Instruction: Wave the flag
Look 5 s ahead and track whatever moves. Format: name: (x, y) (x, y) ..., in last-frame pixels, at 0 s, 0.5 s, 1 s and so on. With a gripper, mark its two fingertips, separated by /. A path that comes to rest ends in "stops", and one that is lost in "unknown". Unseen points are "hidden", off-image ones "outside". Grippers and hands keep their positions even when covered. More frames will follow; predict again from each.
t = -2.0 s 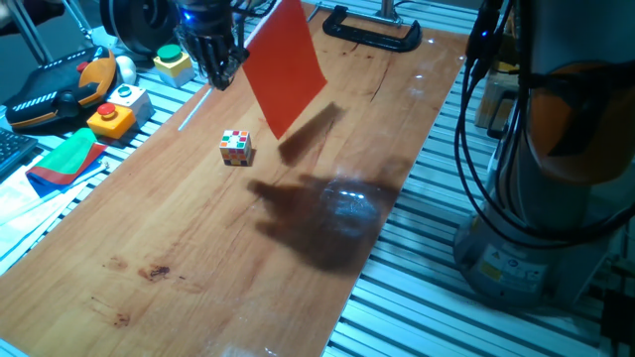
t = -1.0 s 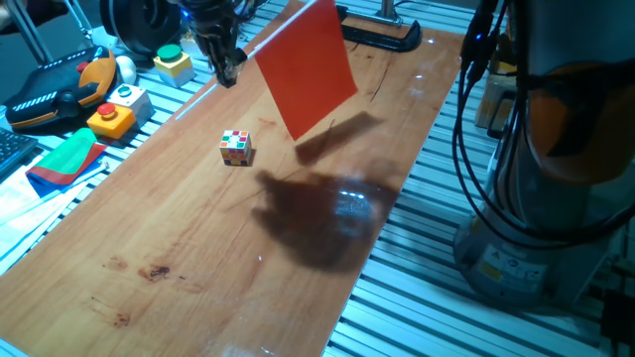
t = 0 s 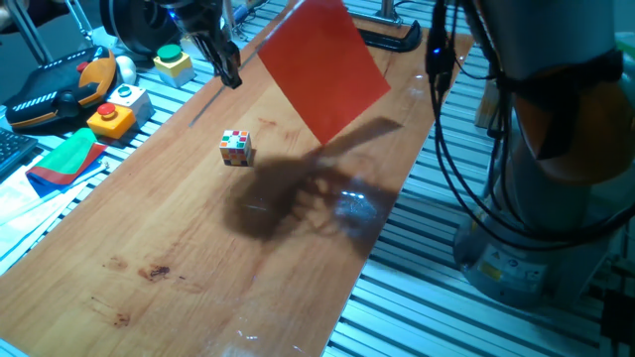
red flag on white stick: (319, 70) (301, 60) (284, 59) (268, 60) (256, 57) (244, 55) (231, 54) (214, 59) (201, 62) (189, 69) (176, 75)

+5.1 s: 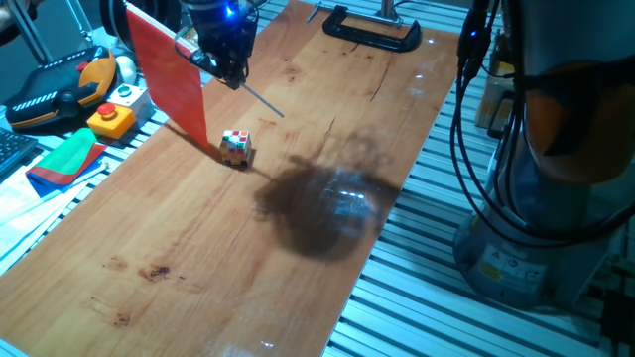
red flag on white stick: (174, 76) (175, 78) (185, 75) (205, 62) (224, 55) (241, 55) (256, 56) (269, 60) (281, 62) (292, 63) (301, 68)

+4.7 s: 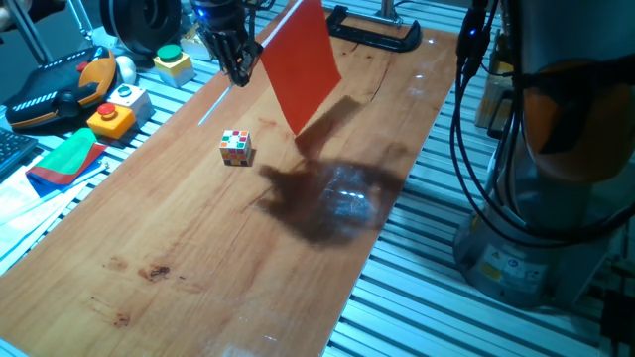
red flag on white stick: (297, 64) (304, 70) (296, 80) (289, 90) (282, 99) (280, 105) (279, 111) (277, 115) (277, 117) stops
gripper: (240, 82)/(241, 82) (241, 85)/(242, 85) (241, 88)/(242, 89) (240, 103)/(241, 104) (236, 118)/(238, 118) (232, 129)/(233, 130) (230, 135)/(232, 136) (230, 142)/(231, 143) (228, 149)/(230, 149) (226, 151)/(229, 152) (223, 151)/(232, 153)

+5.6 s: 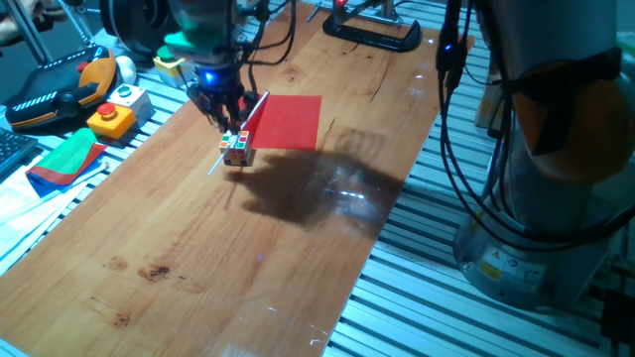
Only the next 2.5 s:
gripper: (225, 131)/(234, 133) (236, 109)/(236, 109) (237, 89)/(237, 89) (238, 82)/(238, 82) (245, 76)/(245, 76) (247, 74)/(247, 74)

